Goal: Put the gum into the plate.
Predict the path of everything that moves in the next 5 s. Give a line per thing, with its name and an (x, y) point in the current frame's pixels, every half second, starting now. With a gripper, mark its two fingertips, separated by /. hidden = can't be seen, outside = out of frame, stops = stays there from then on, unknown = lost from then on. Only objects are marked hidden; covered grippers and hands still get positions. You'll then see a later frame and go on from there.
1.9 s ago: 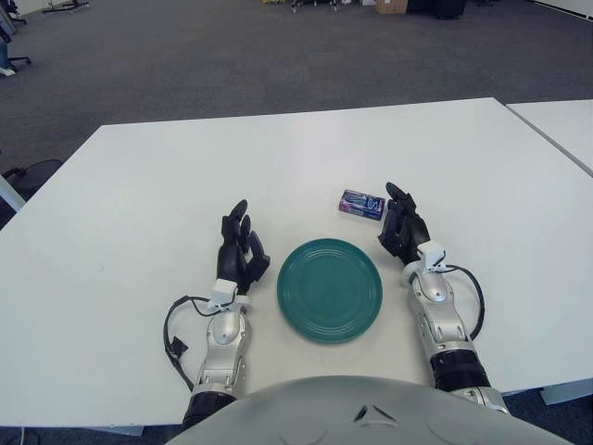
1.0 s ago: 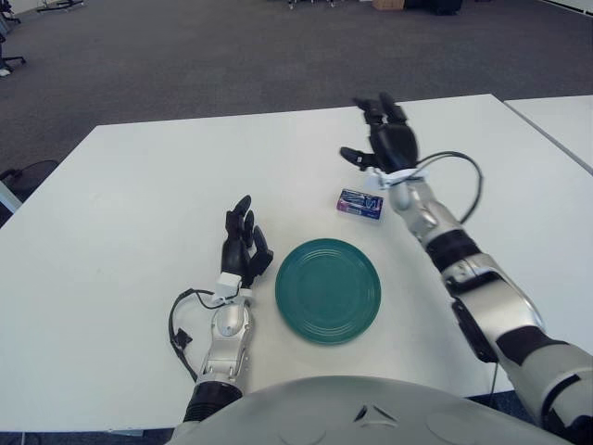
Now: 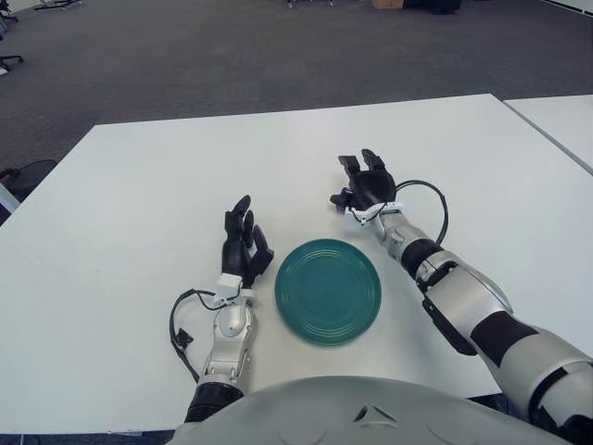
left gripper: (256, 226)/(248, 197) (257, 226)/(249, 197) (257, 226)/(250, 197) (259, 227)/(251, 197) (260, 227)/(252, 197) (261, 229)/(254, 198) (261, 229)/(256, 199) (259, 230)/(257, 201) stops
right gripper: (331, 198)/(340, 159) (335, 210)/(344, 172) (337, 208)/(348, 173) (339, 209)/(349, 174) (344, 210)/(352, 174) (367, 213)/(370, 178) (380, 213)/(377, 180) (385, 217)/(379, 185) (388, 223)/(381, 191) (392, 228)/(383, 196) (388, 228)/(381, 197)

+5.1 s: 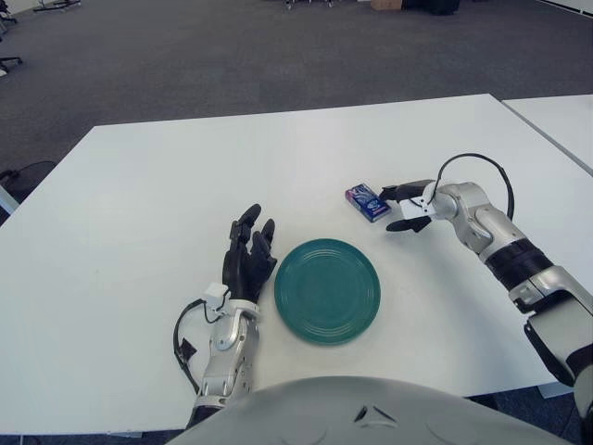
left gripper: (257, 232)/(258, 205) (257, 232)/(258, 205) (257, 231)/(258, 204) (257, 231)/(258, 204) (257, 231)/(258, 204) (257, 230)/(259, 204) (260, 229)/(261, 203) (261, 229)/(262, 202) (261, 228)/(263, 201) (265, 227)/(267, 200) (272, 227)/(273, 200)
right gripper: (386, 228)/(380, 197) (383, 220)/(378, 188) (382, 208)/(379, 177) (379, 204)/(375, 173) (375, 201)/(370, 170) (368, 197)/(366, 167) (358, 191)/(365, 166) (356, 192)/(366, 168) (360, 199)/(372, 171) (362, 203)/(377, 173) (362, 205)/(381, 174)

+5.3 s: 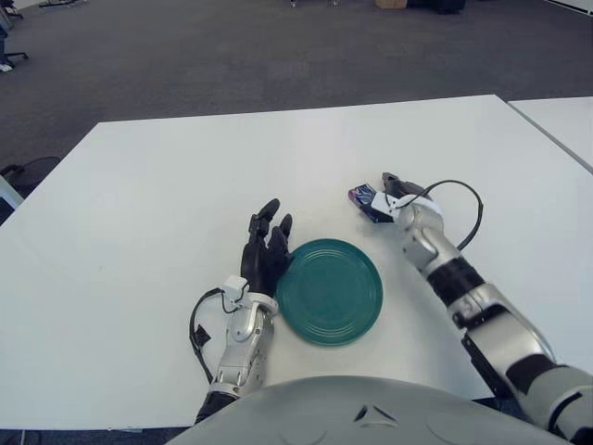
green plate: (329, 291) (332, 291) (335, 290) (336, 290) (337, 290) (338, 290) (342, 291) (349, 293) stops
left gripper: (276, 227)/(277, 200) (279, 226)/(281, 199) (281, 225)/(284, 198) (282, 224)/(285, 198) (283, 223)/(286, 198) (284, 223)/(287, 198) (288, 223)/(290, 199) (293, 224)/(296, 199) stops
right gripper: (362, 207)/(384, 175) (366, 209)/(387, 176) (369, 212)/(389, 178) (369, 216)/(389, 180) (369, 218)/(390, 183) (366, 219)/(388, 184) (363, 218)/(387, 184) (363, 215)/(388, 184) (367, 213)/(388, 186) (368, 212)/(387, 189) (366, 212)/(384, 191)

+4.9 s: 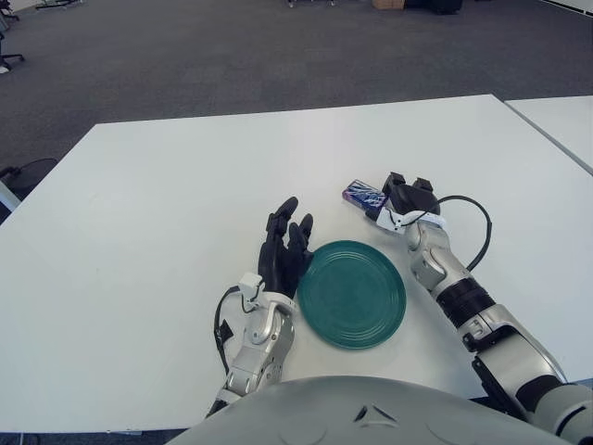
blue and purple gum pack: (366, 197) (365, 198) (367, 196) (373, 187) (388, 169) (392, 169) (391, 179) (391, 195) (386, 220) (382, 244) (377, 266)
left gripper: (293, 223)/(296, 198) (293, 225)/(296, 200) (292, 225)/(294, 201) (289, 226)/(293, 202) (285, 228)/(290, 204) (281, 230)/(287, 206) (277, 231)/(285, 207) stops
right gripper: (366, 211)/(385, 191) (366, 212)/(383, 192) (366, 207)/(385, 189) (372, 194)/(391, 177) (376, 169)/(395, 151) (378, 168)/(395, 147) (381, 181)/(395, 157) (383, 199)/(393, 170) (382, 229)/(386, 193) (381, 258)/(378, 215) (378, 285)/(371, 237)

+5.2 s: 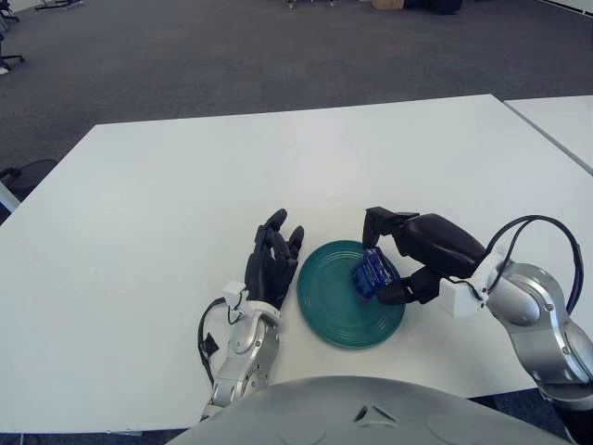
blue and purple gum pack: (375, 274) (387, 275) (400, 275) (412, 276) (418, 276) (424, 277) stops
right gripper: (377, 296)/(369, 246) (383, 285)/(368, 242) (385, 277)/(368, 238) (385, 274)/(367, 235) (385, 274)/(364, 232) (385, 274)/(361, 230) (387, 275)/(361, 228) (416, 275)/(390, 226) (424, 281)/(400, 228) (423, 286)/(400, 232) (421, 290)/(398, 236)

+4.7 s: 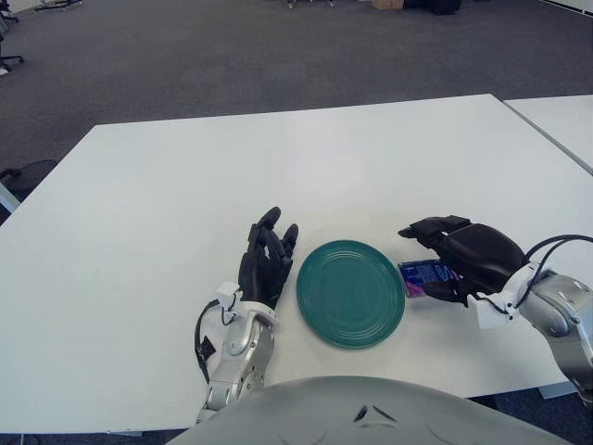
blue and purple gum pack: (428, 277) (428, 277) (428, 277) (428, 277) (427, 276) (425, 274) (426, 265) (437, 254) (448, 243) (455, 254) (436, 219)
right gripper: (423, 287)/(398, 233) (421, 291)/(397, 238) (420, 297)/(397, 245) (420, 304)/(398, 253) (418, 309)/(397, 256) (417, 311)/(396, 252) (414, 291)/(398, 243) (421, 278)/(412, 236) (428, 264)/(425, 230) (437, 276)/(433, 241) (421, 246)/(414, 204)

